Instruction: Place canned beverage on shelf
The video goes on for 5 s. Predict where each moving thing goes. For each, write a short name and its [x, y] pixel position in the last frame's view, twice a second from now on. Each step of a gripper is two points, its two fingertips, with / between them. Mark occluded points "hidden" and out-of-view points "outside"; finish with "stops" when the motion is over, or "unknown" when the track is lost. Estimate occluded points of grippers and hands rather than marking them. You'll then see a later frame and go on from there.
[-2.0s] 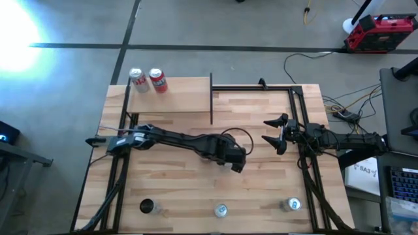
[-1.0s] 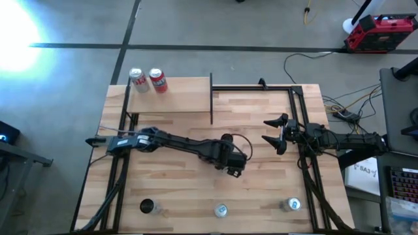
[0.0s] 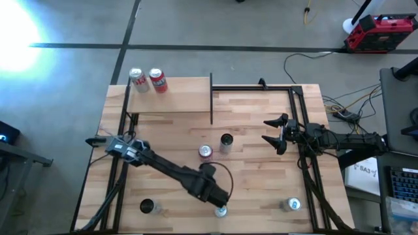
silver soda can with red lettering: hidden hidden hidden [165, 148] [161, 138] [157, 130] [156, 122] [152, 117] [147, 109] [141, 104] [138, 101]
robot's left gripper: [196, 180]/[208, 187] [187, 181]/[200, 185] [175, 164]/[188, 165] [158, 146]/[170, 147] [152, 134]/[164, 136] [150, 124]/[162, 124] [148, 116]/[161, 116] [143, 111]/[156, 110] [139, 104]/[152, 104] [132, 100]/[145, 99] [130, 96]/[143, 93]

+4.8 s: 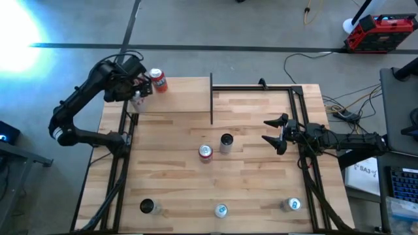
robot's left gripper: [130, 98]/[143, 95] [132, 95]/[145, 92] [131, 95]/[144, 92] [131, 95]/[143, 91] [130, 95]/[143, 91] [128, 97]/[144, 92] [129, 97]/[146, 93] [128, 99]/[145, 95] [131, 106]/[147, 102] [143, 125]/[161, 124] [166, 147]/[183, 147]

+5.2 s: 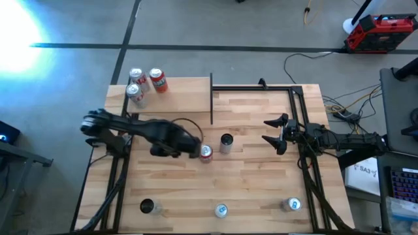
red soda can: [206, 154] [206, 154] [206, 154] [206, 154] [206, 154] [205, 154] [197, 152] [184, 135] [171, 121] [162, 111] [161, 103]
robot's left gripper: [174, 153]/[192, 154] [191, 152]/[209, 156] [196, 151]/[212, 153] [197, 152]/[213, 153] [198, 152]/[213, 154] [199, 152]/[211, 154] [193, 151]/[205, 152] [174, 134]/[188, 135] [159, 119]/[172, 119] [153, 108]/[166, 110] [153, 102]/[165, 103]

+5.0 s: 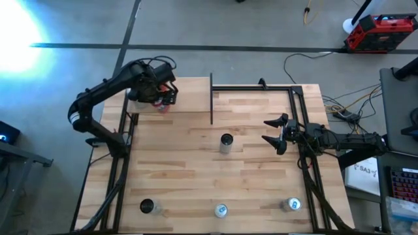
robot's left gripper: [153, 102]/[165, 103] [153, 97]/[165, 98] [153, 97]/[166, 98] [152, 97]/[165, 98] [152, 97]/[165, 98] [151, 96]/[164, 97] [151, 96]/[163, 96] [150, 96]/[164, 97] [150, 98]/[167, 98] [149, 107]/[167, 107] [142, 129]/[160, 131]

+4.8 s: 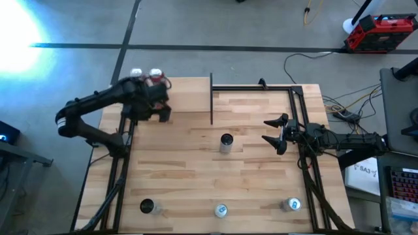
robot's left gripper: [145, 120]/[162, 121] [140, 141]/[158, 143] [135, 177]/[155, 176] [131, 196]/[151, 198] [132, 206]/[149, 212] [137, 209]/[152, 216] [140, 206]/[156, 214] [145, 205]/[155, 210] [150, 197]/[161, 202] [167, 176]/[178, 180] [178, 155]/[188, 158]

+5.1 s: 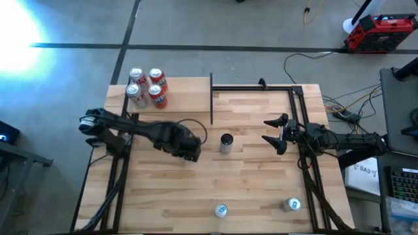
robot's left gripper: [179, 151]/[189, 155] [178, 139]/[188, 142] [178, 137]/[189, 139] [172, 136]/[187, 138] [170, 150]/[188, 151] [182, 180]/[201, 181] [197, 190]/[216, 195] [205, 202]/[223, 211] [213, 211]/[228, 225] [214, 210]/[228, 225] [215, 206]/[229, 220]

